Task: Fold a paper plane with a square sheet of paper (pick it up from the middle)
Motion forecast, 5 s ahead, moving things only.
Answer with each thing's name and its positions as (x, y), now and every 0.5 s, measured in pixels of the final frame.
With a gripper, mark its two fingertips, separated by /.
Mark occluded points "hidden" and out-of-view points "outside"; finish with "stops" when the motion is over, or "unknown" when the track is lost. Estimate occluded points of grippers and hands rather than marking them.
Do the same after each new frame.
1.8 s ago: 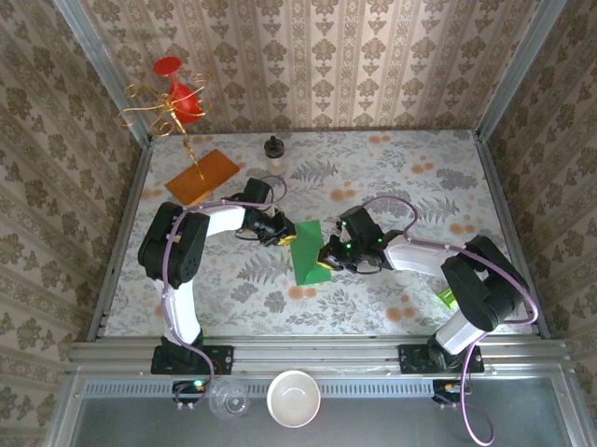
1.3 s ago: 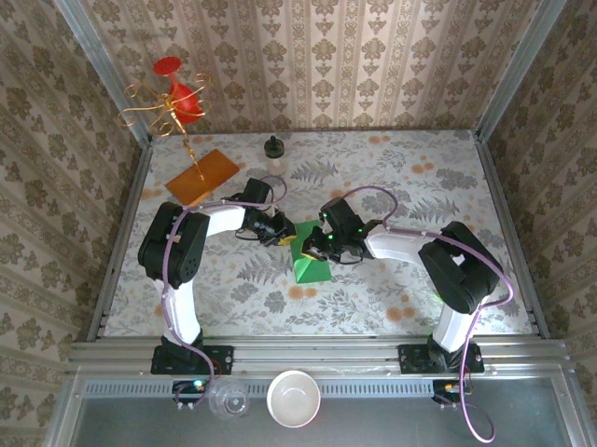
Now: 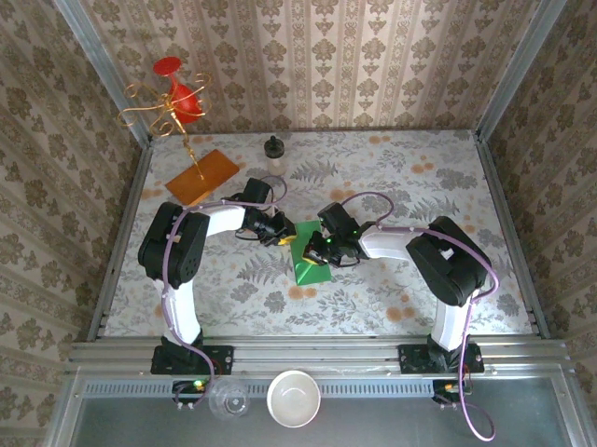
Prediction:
robot's left gripper: (292, 239)/(296, 237) (292, 239)/(296, 237) (292, 239)/(296, 236) (292, 239)/(296, 236) (293, 239)/(296, 236) (290, 239)/(295, 235) (270, 235)/(277, 229) (281, 242)/(285, 238) (296, 255)/(297, 255) stops

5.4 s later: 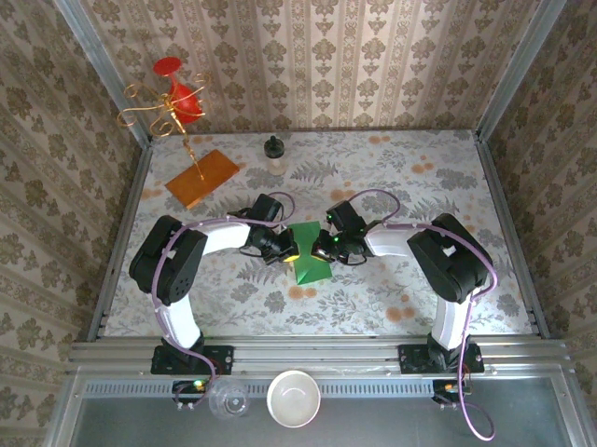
robot's left gripper: (297, 256)/(297, 256) (306, 260)/(307, 260) (309, 267)/(309, 267) (310, 269)/(311, 269) (308, 271)/(308, 271) (294, 284)/(295, 284) (296, 273)/(296, 273) (306, 273)/(306, 273) (291, 288)/(291, 288) (296, 273)/(297, 273) (297, 273)/(297, 273)

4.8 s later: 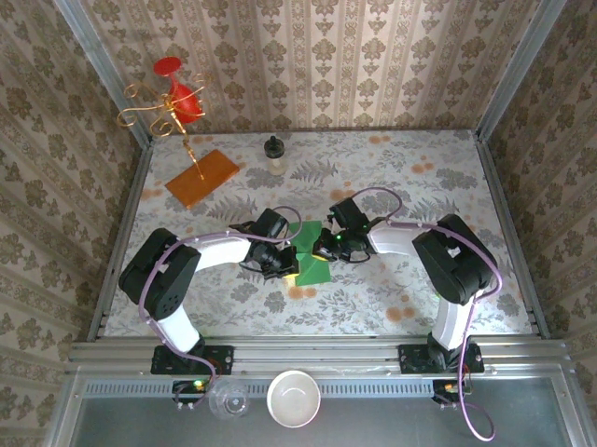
robot's left gripper: (296, 273)/(297, 273) (296, 273)/(297, 273) (297, 271)/(298, 271) (297, 248)/(301, 247) (294, 247)/(299, 245) (292, 241)/(297, 239) (298, 250)/(303, 248) (292, 253)/(297, 250) stops
robot's right gripper: (315, 253)/(315, 254) (308, 262)/(309, 262) (329, 243)/(330, 243) (332, 238)/(339, 243) (321, 255)/(329, 260) (320, 254)/(327, 259) (319, 253)/(327, 259) (315, 253)/(323, 258) (312, 249)/(319, 254) (314, 251)/(320, 255) (308, 254)/(311, 256)

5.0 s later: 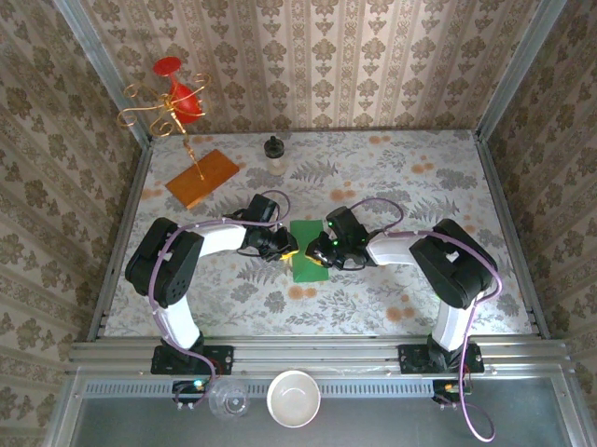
green paper sheet: (309, 250) (308, 229) (302, 211) (297, 203) (300, 203) (280, 207) (270, 217) (279, 231) (286, 237) (286, 238) (289, 242)
robot's left gripper: (292, 253)/(297, 250) (275, 235)/(285, 228) (282, 220)/(293, 206) (291, 213)/(297, 202) (291, 208)/(293, 206) (277, 214)/(278, 213) (262, 217)/(263, 217) (282, 232)/(288, 234) (278, 236)/(296, 231) (231, 250)/(253, 233) (232, 253)/(255, 237)
robot's right gripper: (307, 253)/(311, 256) (312, 239)/(312, 239) (302, 213)/(303, 213) (299, 203)/(300, 204) (302, 203)/(304, 205) (324, 203)/(333, 212) (348, 205)/(359, 214) (367, 223)/(379, 232) (353, 229)/(366, 235) (283, 241)/(294, 243) (284, 249)/(295, 251)

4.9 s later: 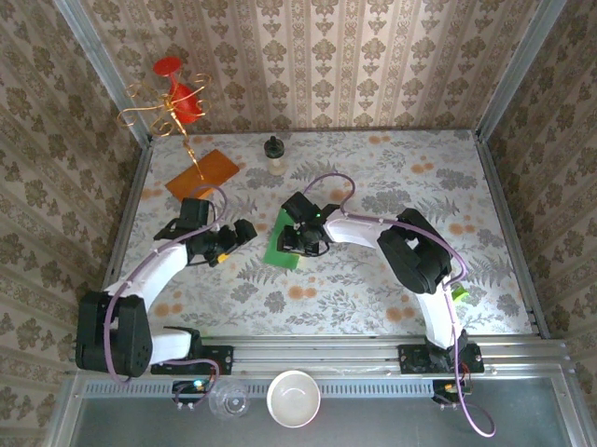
green paper sheet: (286, 238) (299, 254) (306, 259) (306, 259) (306, 259) (306, 258) (306, 256) (305, 248) (303, 243) stops
robot's left gripper: (230, 252)/(254, 236) (240, 252)/(261, 237) (268, 270)/(287, 258) (279, 284)/(295, 275) (289, 279)/(298, 273) (292, 265)/(298, 260) (295, 263)/(295, 262) (292, 253)/(292, 253) (293, 248)/(293, 248) stops
robot's right gripper: (283, 248)/(295, 250) (301, 268)/(311, 268) (313, 247)/(322, 250) (313, 255)/(320, 257) (314, 255)/(320, 258) (314, 255)/(321, 258) (313, 248)/(326, 252) (303, 258)/(325, 248) (295, 272)/(312, 252) (300, 263)/(308, 251) (302, 259)/(303, 257)

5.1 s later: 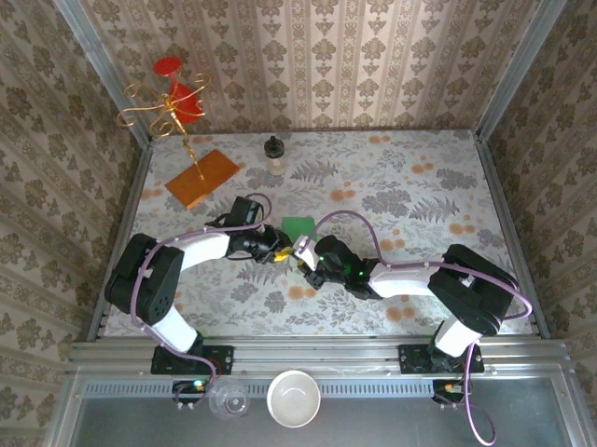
green paper sheet: (299, 243) (298, 252) stops
robot's left gripper: (288, 252)/(292, 247) (284, 237)/(290, 232) (300, 245)/(304, 243) (300, 248)/(303, 247) (300, 248)/(303, 247) (300, 248)/(304, 247) (300, 247)/(304, 246) (280, 240)/(286, 236) (292, 256)/(294, 255) (295, 260)/(296, 260) (291, 267)/(292, 266)
robot's right gripper: (301, 260)/(302, 260) (301, 277)/(301, 277) (303, 277)/(303, 276) (307, 268)/(308, 268) (310, 267)/(311, 267) (311, 267)/(312, 267) (312, 267)/(312, 267) (309, 267)/(310, 267) (305, 268)/(306, 267) stops

